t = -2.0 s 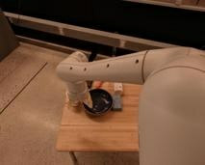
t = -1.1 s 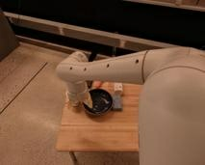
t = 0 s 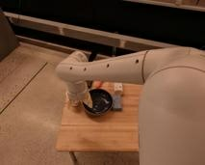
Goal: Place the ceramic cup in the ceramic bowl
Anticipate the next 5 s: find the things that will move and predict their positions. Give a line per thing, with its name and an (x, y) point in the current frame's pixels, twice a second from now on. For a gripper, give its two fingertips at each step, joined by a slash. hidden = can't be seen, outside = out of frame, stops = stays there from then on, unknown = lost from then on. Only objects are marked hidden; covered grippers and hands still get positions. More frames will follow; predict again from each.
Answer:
white ceramic cup: (74, 97) (74, 97) (74, 97) (74, 97) (74, 97) (74, 97) (74, 97) (74, 97) (74, 97) (74, 97) (73, 92)
robot's right gripper: (73, 107)/(93, 105) (71, 100)/(91, 97) (71, 98)/(91, 95) (77, 93)/(95, 89) (77, 84)/(94, 82) (74, 80)/(91, 81) (72, 82)/(89, 83) (71, 90)/(88, 87) (74, 90)/(91, 88) (72, 93)/(88, 91) (75, 96)/(87, 93)

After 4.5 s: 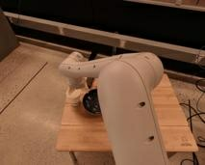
white ceramic cup: (74, 97) (73, 92) (72, 87) (70, 83) (72, 83) (82, 88) (88, 94) (93, 100) (92, 94) (93, 97) (94, 99)
robot's right gripper: (72, 93)/(88, 91) (75, 96)/(87, 93) (81, 94)/(82, 93) (78, 81)/(80, 81) (79, 82)/(81, 82) (91, 88)/(92, 88) (95, 92)/(96, 92) (101, 100)/(103, 101) (100, 94)/(101, 94) (100, 97)/(101, 98) (101, 99)/(103, 100)

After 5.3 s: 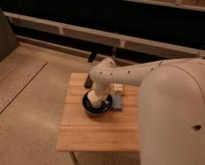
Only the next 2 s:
robot's right gripper: (102, 98)/(103, 98) (96, 97)/(106, 100) (91, 95)/(111, 101) (91, 94)/(110, 100) (84, 84)/(105, 90)

